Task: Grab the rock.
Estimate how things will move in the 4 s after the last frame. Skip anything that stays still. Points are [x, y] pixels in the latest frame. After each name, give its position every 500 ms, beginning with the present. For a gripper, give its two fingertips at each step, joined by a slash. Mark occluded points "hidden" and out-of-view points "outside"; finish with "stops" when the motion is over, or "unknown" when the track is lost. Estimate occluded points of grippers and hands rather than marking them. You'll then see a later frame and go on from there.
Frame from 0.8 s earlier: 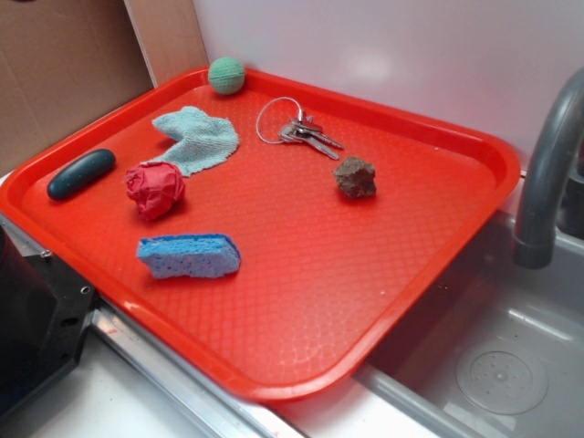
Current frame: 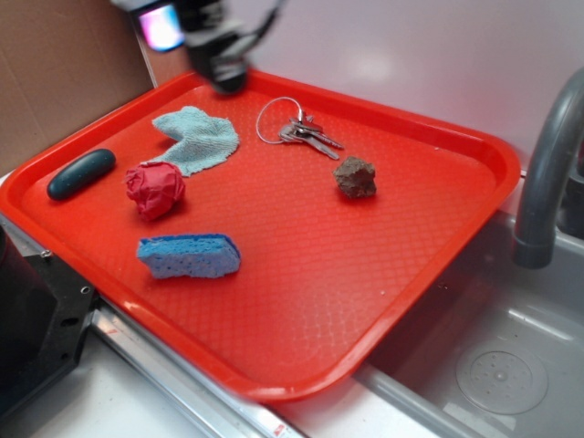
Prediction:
black robot gripper: [165, 49]/[227, 89] [227, 68]/[274, 108] [292, 107]/[334, 148] [341, 136]/[381, 177] [336, 162]/[377, 204] [339, 169]/[378, 209] [342, 177]/[378, 213] [295, 141]/[335, 174] [215, 76]/[263, 107]

